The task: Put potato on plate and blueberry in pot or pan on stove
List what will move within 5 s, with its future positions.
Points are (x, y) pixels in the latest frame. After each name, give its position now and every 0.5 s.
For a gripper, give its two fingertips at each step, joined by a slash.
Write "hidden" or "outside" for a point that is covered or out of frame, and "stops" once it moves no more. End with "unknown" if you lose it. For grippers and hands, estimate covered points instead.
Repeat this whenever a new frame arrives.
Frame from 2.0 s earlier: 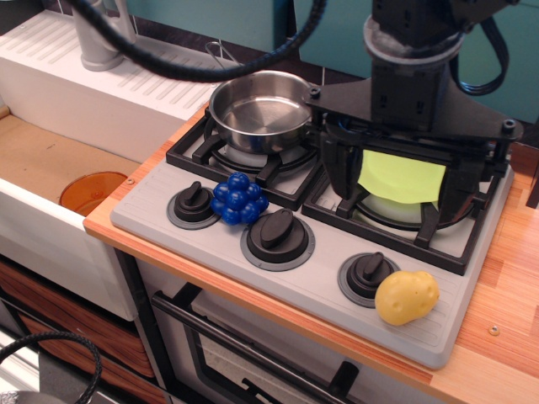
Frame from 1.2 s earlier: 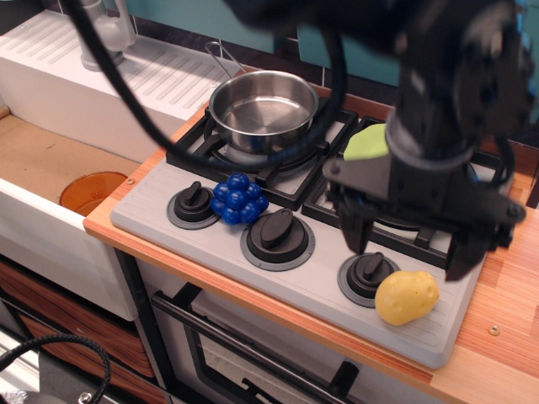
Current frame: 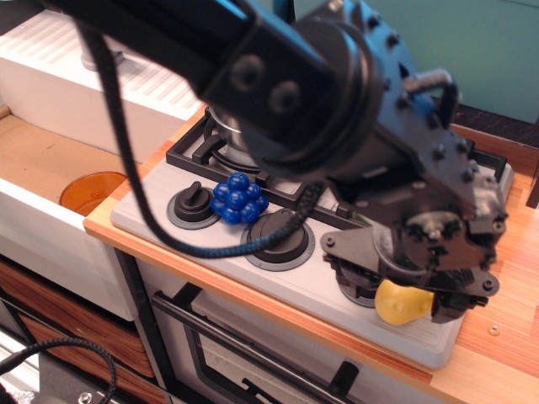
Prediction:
yellow potato: (407, 297) (409, 299) (419, 306) (423, 276) (397, 155) (373, 98) (379, 119) (397, 150) (414, 171) stops
black robot gripper: (355, 295)/(439, 322) (368, 310)/(448, 336) (383, 326)/(445, 345) (383, 299)/(449, 318) (357, 173)/(422, 190) (341, 113)/(391, 127) (350, 135)/(397, 147) (366, 166)/(415, 180) (350, 164)/(416, 184) (320, 131)/(397, 155) (255, 82)/(324, 104)

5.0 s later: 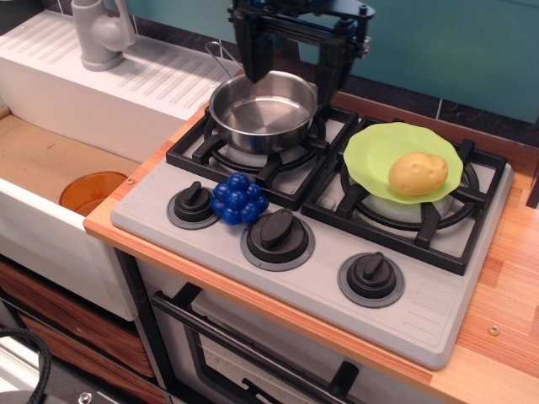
blue blueberry cluster: (239, 199) (239, 199) (239, 199) (239, 199) (239, 199) (239, 199) (239, 199) (237, 201) (232, 205) (220, 222) (216, 229)
black robot gripper: (255, 82)/(324, 104) (267, 87)/(335, 111) (237, 85)/(302, 112) (207, 82)/(269, 113) (201, 119)/(259, 149) (201, 166)/(256, 194) (205, 186)/(264, 212) (208, 189)/(265, 213) (206, 194)/(261, 217) (219, 191)/(274, 214) (220, 164)/(283, 189)

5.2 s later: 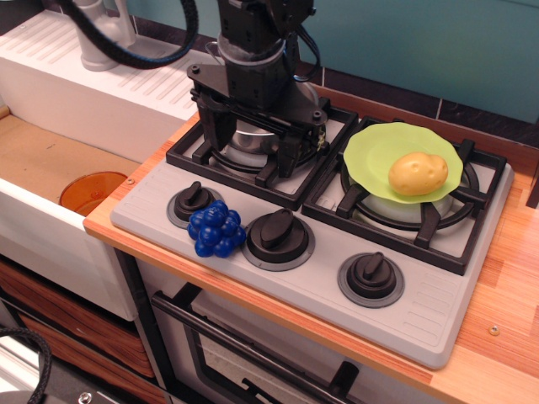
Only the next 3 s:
blue blueberry cluster: (216, 230) (216, 230) (216, 230) (214, 230) (212, 225) (224, 188) (248, 80)
black robot gripper: (218, 151)/(285, 177) (195, 166)/(262, 196) (179, 187)/(244, 218) (177, 214)/(237, 244) (184, 220)/(242, 248) (195, 188)/(256, 215) (221, 87)/(278, 109)

